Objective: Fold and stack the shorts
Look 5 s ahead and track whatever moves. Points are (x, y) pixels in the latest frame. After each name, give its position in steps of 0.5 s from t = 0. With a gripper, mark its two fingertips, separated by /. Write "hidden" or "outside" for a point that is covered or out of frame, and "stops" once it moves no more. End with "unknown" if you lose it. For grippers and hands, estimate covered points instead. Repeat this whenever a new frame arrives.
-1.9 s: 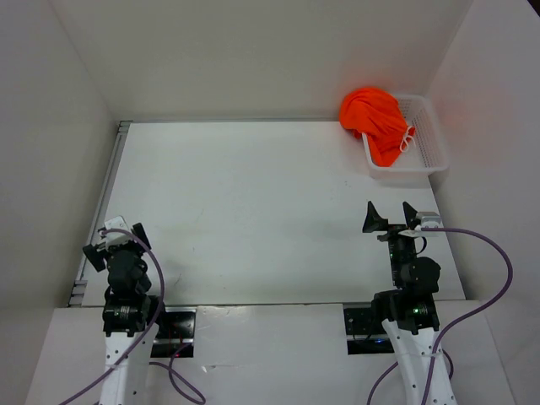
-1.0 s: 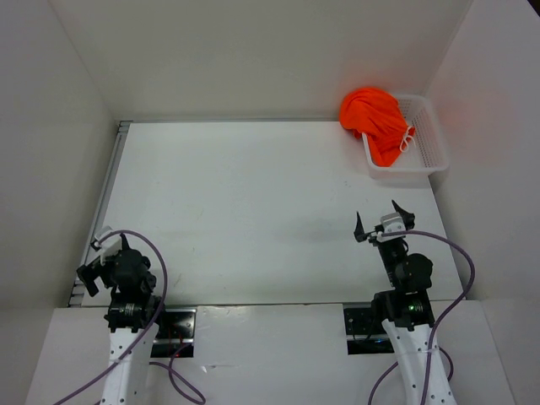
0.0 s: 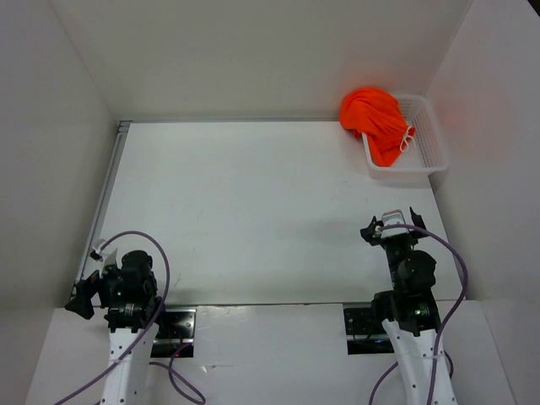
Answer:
orange shorts: (376, 122) (376, 122) (376, 122) (376, 122) (376, 122) (376, 122) (376, 122) (375, 123) (375, 122) (371, 102) (341, 91)
robot's left gripper: (65, 305)/(87, 284) (66, 295)/(89, 271) (130, 242)/(161, 240) (123, 261)/(154, 256) (116, 239)/(147, 231) (134, 163)/(165, 164) (197, 162)/(221, 169) (205, 164)/(229, 172) (206, 162)/(229, 170) (199, 144)/(225, 152) (168, 150)/(199, 157)
robot's right gripper: (376, 215)/(408, 207) (400, 176)/(440, 172) (361, 160)/(393, 153) (350, 136)/(379, 133) (379, 111)/(405, 119) (376, 116)/(397, 128) (381, 131)/(397, 143) (382, 139)/(390, 146) (389, 133)/(391, 134) (382, 87)/(385, 88) (325, 17)/(329, 17)

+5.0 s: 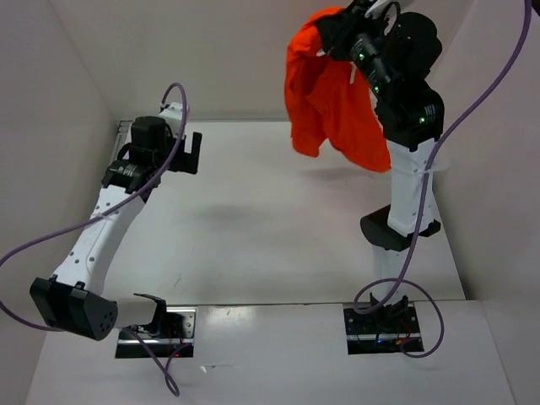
orange shorts: (335, 92) (258, 171) (258, 187) (258, 187) (258, 187) (256, 186) (246, 174) (254, 119) (230, 136) (236, 85) (246, 134)
robot's left gripper: (165, 149)/(196, 157) (136, 159)/(169, 162) (170, 201)/(196, 208) (206, 187)/(228, 195) (217, 199)/(226, 202) (220, 200)/(220, 200) (179, 150)/(179, 150) (140, 78)/(140, 78) (134, 95)/(134, 95) (128, 12)/(128, 12) (161, 107)/(161, 107)
robot's right gripper: (318, 19)/(322, 19) (265, 110)/(276, 109) (315, 167)/(341, 164) (290, 190)/(307, 187) (280, 187)/(296, 184) (281, 195)/(287, 194) (297, 154)/(297, 154) (302, 77)/(302, 77) (296, 103)/(296, 103) (299, 29)/(299, 29) (267, 120)/(267, 120)

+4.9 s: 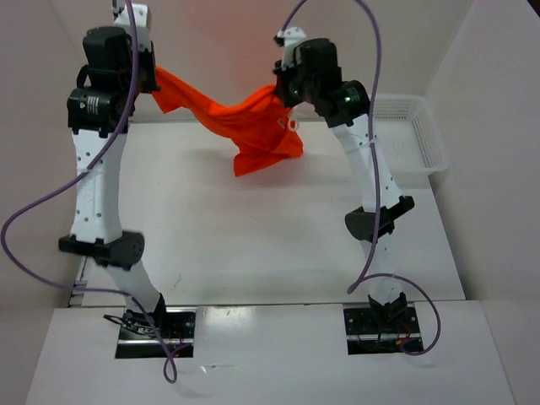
orange shorts: (247, 121) (242, 184) (235, 203) (232, 203) (230, 204) (234, 199) (246, 188) (248, 186) (248, 185) (246, 183) (243, 179)
robot's left gripper: (151, 70)/(151, 70) (171, 222)/(171, 222) (158, 237)/(158, 237) (148, 239)/(148, 239) (144, 229)/(144, 229) (143, 228)/(143, 228) (160, 222)/(160, 222) stops
robot's right gripper: (275, 92)/(275, 92) (295, 220)/(295, 220) (260, 254)/(270, 233) (282, 206)/(294, 206) (268, 208)/(280, 208) (283, 197)/(283, 197) (295, 162)/(314, 154) (290, 198)/(300, 195) (273, 206)/(284, 205) (269, 183)/(285, 182) (265, 179)/(283, 178)

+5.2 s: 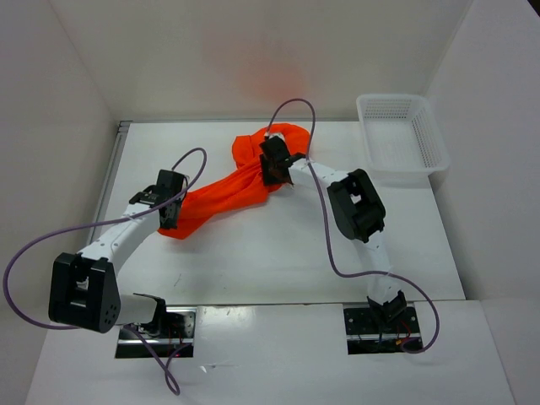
orange shorts: (241, 177) (246, 183) (253, 192) (254, 192) (254, 191) (252, 189) (252, 185) (243, 171) (251, 199) (251, 214) (251, 215)
robot's left gripper: (161, 224)/(161, 224) (161, 225)/(161, 225) (179, 229)/(179, 229) (177, 236)/(177, 236) (177, 231)/(177, 231) (177, 231)/(177, 231) (174, 224)/(174, 224) (147, 108)/(147, 108) (158, 204)/(158, 204) (157, 245)/(157, 245) (152, 258)/(152, 258)
robot's right gripper: (268, 181)/(278, 179) (296, 200)/(296, 200) (272, 191)/(286, 177) (295, 228)/(303, 228) (288, 212)/(302, 216) (279, 195)/(294, 199) (289, 201)/(289, 201) (312, 97)/(312, 97) (295, 181)/(295, 181) (257, 219)/(264, 204) (298, 233)/(306, 228)

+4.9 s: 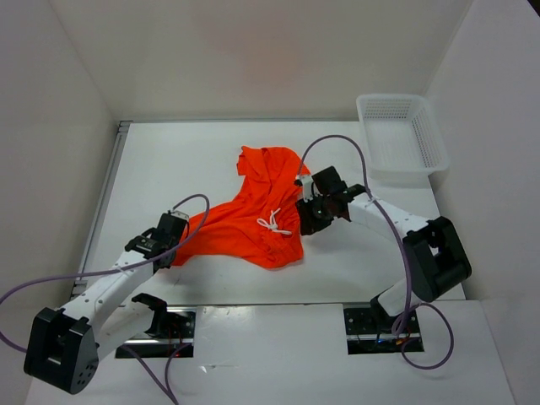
orange shorts: (251, 215) (251, 214) (249, 207) (250, 207) (251, 208) (249, 207) (240, 202) (237, 199) (239, 197) (237, 182) (226, 140)
robot's left gripper: (152, 257)/(152, 257) (152, 251)/(152, 251) (152, 247)/(152, 247) (161, 240)/(161, 240) (160, 242)/(160, 242) (160, 242)/(160, 242) (160, 240)/(160, 240) (151, 253)/(151, 253) (152, 252)/(152, 252) (152, 251)/(152, 251) (143, 193)/(143, 193)
robot's right gripper: (302, 232)/(308, 229) (294, 240)/(303, 237) (294, 226)/(294, 226) (294, 234)/(297, 222) (305, 204)/(311, 201) (298, 219)/(299, 219) (271, 200)/(272, 200) (251, 210)/(254, 210) (255, 202)/(266, 196) (266, 214)/(271, 212) (285, 119)/(285, 119)

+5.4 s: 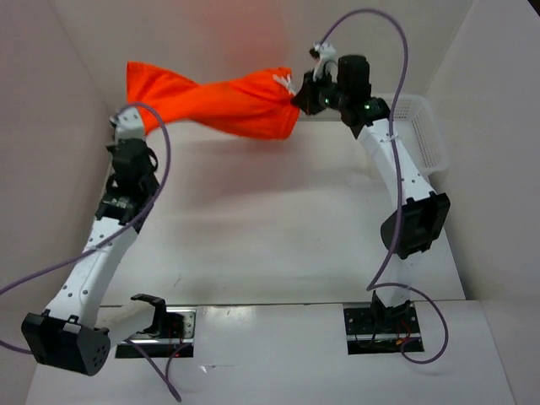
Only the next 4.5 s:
orange shorts: (215, 103) (240, 175) (245, 159) (245, 139) (256, 202) (248, 223) (247, 224) (246, 224) (245, 224) (238, 220)
robot's left gripper: (126, 148)/(126, 148) (132, 137)/(132, 137) (130, 158)/(130, 158) (134, 127)/(134, 127) (152, 224)/(152, 224) (147, 252)/(170, 261) (165, 219)/(186, 227) (172, 216)/(188, 221) (182, 216)/(182, 216) (172, 207)/(172, 207)
robot's right gripper: (292, 101)/(292, 101) (305, 106)/(305, 106) (304, 122)/(304, 122) (306, 93)/(306, 93) (320, 202)/(320, 202) (311, 226)/(311, 226) (319, 223)/(329, 210) (329, 247)/(334, 235) (313, 263)/(313, 260) (288, 244)/(294, 232)

